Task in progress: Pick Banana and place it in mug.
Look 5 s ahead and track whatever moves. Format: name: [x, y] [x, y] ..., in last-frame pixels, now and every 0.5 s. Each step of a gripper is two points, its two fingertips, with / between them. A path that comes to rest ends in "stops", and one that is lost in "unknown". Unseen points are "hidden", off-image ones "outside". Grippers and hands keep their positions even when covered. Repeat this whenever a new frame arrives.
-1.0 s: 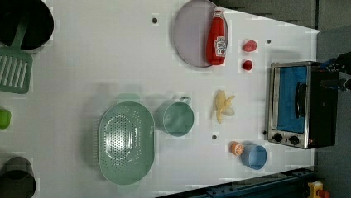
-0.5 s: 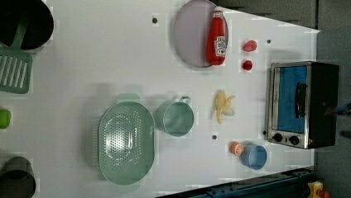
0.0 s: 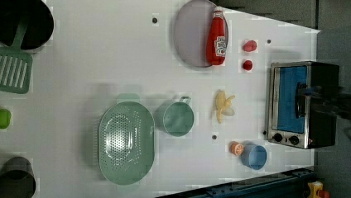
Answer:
peeled yellow toy banana: [224, 106] [224, 106] [224, 106] [226, 105] [233, 106] [253, 107] [278, 101] [248, 108] [215, 113] [187, 118] [181, 117]
black two-finger robot gripper: [298, 92]/[303, 91] [233, 117]/[242, 116] [222, 113]/[234, 113] [219, 110]/[227, 111] [226, 111]/[233, 112] [245, 113]/[252, 113] [268, 108]/[275, 109] [238, 114]/[245, 115] [205, 119]/[212, 120] [183, 122]/[190, 122] [202, 112]/[211, 112]

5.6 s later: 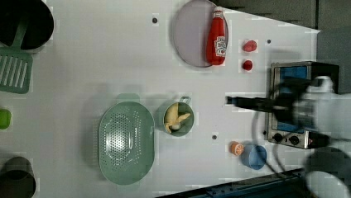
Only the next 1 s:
black two-finger robot gripper: [226, 100]/[237, 101] [316, 94]/[323, 94] [343, 95]/[348, 94]

